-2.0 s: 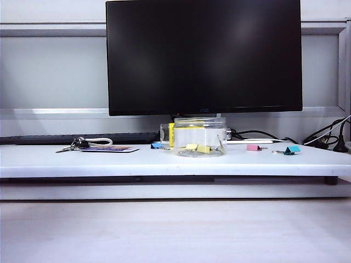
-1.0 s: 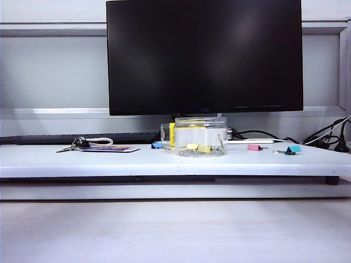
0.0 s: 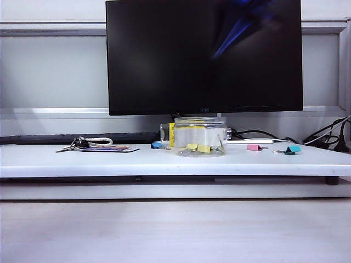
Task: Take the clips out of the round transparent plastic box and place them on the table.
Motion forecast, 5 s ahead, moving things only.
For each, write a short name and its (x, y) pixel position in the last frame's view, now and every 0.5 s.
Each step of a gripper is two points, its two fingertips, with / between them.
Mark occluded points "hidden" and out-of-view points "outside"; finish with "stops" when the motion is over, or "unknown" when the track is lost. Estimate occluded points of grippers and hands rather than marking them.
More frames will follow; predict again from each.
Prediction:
round transparent plastic box: (200, 137) (200, 137) (200, 137) (200, 137) (201, 137) (208, 137) (216, 137) (222, 137) stops
yellow binder clip: (192, 147) (192, 147) (192, 147) (192, 147) (192, 147) (197, 147) (203, 147) (210, 148) stops
yellow binder clip: (203, 149) (203, 149) (203, 149) (203, 149) (204, 149) (210, 149) (218, 149) (223, 149) stops
yellow binder clip: (219, 148) (219, 148) (219, 148) (219, 148) (220, 149) (226, 149) (236, 149) (241, 148) stops
robot's left gripper: outside outside (57, 78)/(70, 72) (116, 66)/(131, 59) (121, 64)/(136, 56) stops
robot's right gripper: (212, 61)/(216, 62) (202, 99)/(206, 100) (188, 105)/(196, 107) (184, 121)/(192, 122) (189, 129)/(198, 129) (188, 145)/(197, 143) (198, 144)/(206, 142) (204, 147)/(213, 144) (207, 149)/(213, 147) (208, 149)/(213, 148) (208, 147)/(213, 145)

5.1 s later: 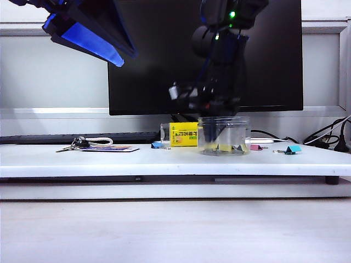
round transparent plastic box: (224, 136) (223, 136) (223, 137) (220, 137) (220, 136) (218, 136) (214, 136) stops
yellow binder clip: (211, 147) (211, 147) (211, 147) (209, 147) (209, 146) (207, 146) (205, 146) (206, 147) (204, 147) stops
yellow binder clip: (225, 148) (225, 148) (224, 149) (222, 149) (222, 148) (219, 148) (215, 148) stops
yellow binder clip: (242, 148) (242, 148) (241, 149) (240, 149) (239, 149) (237, 148) (233, 148) stops
robot's left gripper: (122, 63)/(136, 56) (121, 65)/(134, 58) (117, 70)/(131, 62) (117, 70)/(130, 63) (118, 69)/(130, 63) (117, 70)/(130, 63) (117, 70)/(129, 64) (116, 71)/(129, 64) (116, 71)/(129, 64) (116, 71)/(128, 65) (113, 75)/(125, 68)
robot's right gripper: (208, 142)/(212, 140) (210, 144)/(218, 142) (209, 151)/(217, 148) (208, 152)/(213, 151) (211, 136)/(216, 135) (199, 136)/(212, 135) (197, 147)/(209, 146) (199, 152)/(205, 151) (199, 150)/(206, 150) (198, 123)/(205, 123) (198, 126)/(205, 126)

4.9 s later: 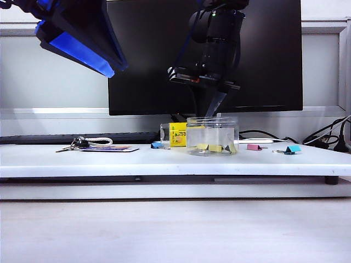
round transparent plastic box: (212, 136) (212, 136) (212, 136) (211, 136) (206, 136) (204, 136) (208, 136) (213, 136) stops
yellow binder clip: (215, 148) (215, 148) (215, 148) (212, 148) (201, 148) (198, 148) (204, 149) (211, 148) stops
yellow binder clip: (231, 148) (231, 148) (231, 148) (228, 148) (214, 148) (213, 149) (221, 150) (226, 150) stops
robot's left gripper: (113, 75)/(125, 68) (113, 75)/(125, 68) (113, 75)/(125, 68) (113, 75)/(125, 68) (113, 75)/(125, 68) (113, 75)/(125, 68) (113, 75)/(125, 68) (113, 74)/(125, 68) (114, 74)/(126, 68) (121, 71)/(132, 61) (120, 71)/(132, 61)
robot's right gripper: (199, 124)/(205, 125) (197, 142)/(204, 142) (197, 149)/(206, 149) (198, 152)/(205, 152) (199, 152)/(201, 152) (198, 152)/(201, 151) (202, 149)/(207, 149) (207, 141)/(213, 141) (211, 126)/(217, 126) (207, 126)/(215, 126) (192, 131)/(201, 133)

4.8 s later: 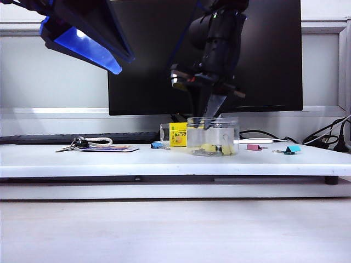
yellow binder clip: (206, 147) (206, 147) (203, 147) (202, 147) (206, 148) (206, 148) (205, 148) (204, 147) (207, 131) (208, 106) (222, 96)
robot's right gripper: (196, 129)/(205, 130) (193, 133)/(203, 135) (193, 133)/(204, 136) (201, 136)/(212, 138) (206, 149)/(217, 150) (208, 150)/(216, 151) (208, 149)/(212, 150) (209, 149)/(211, 149) (213, 133)/(215, 133) (213, 106)/(216, 106) (229, 95)/(231, 95)

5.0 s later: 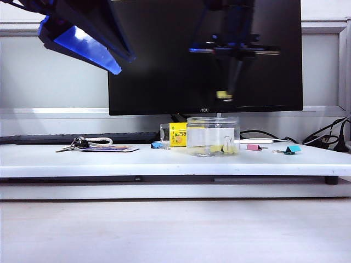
yellow binder clip: (223, 95) (253, 97) (263, 118) (271, 137) (271, 144) (264, 145) stops
robot's left gripper: (120, 71)/(132, 60) (118, 73)/(130, 62) (116, 74)/(129, 65) (115, 74)/(128, 66) (117, 71)/(130, 64) (117, 71)/(130, 64) (120, 68)/(133, 61) (118, 71)/(132, 62) (109, 81)/(122, 72) (106, 83)/(119, 74) (106, 83)/(119, 74)
robot's right gripper: (232, 96)/(234, 96) (260, 98)/(262, 98) (270, 134)/(272, 134) (276, 137)/(279, 136) (269, 138)/(278, 137) (246, 116)/(256, 118) (205, 113)/(216, 115) (204, 127)/(216, 128) (208, 141)/(219, 141) (213, 146)/(224, 145) (213, 149)/(224, 149)

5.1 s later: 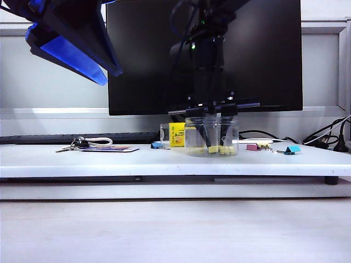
round transparent plastic box: (212, 137) (210, 137) (209, 137) (203, 137) stops
yellow binder clip: (213, 149) (212, 149) (210, 148) (211, 142) (210, 149) stops
yellow binder clip: (227, 150) (225, 150) (217, 150) (215, 149) (214, 150) (214, 150) (214, 150) (214, 150) (215, 150) (218, 151) (218, 151)
robot's right gripper: (212, 152)/(222, 152) (209, 152)/(215, 152) (210, 152)/(212, 152) (212, 145)/(214, 145) (215, 132)/(216, 132) (214, 132)/(215, 132) (201, 134)/(211, 134) (193, 136)/(203, 137) (195, 144)/(205, 146) (194, 153)/(204, 154) (197, 155)/(200, 155)

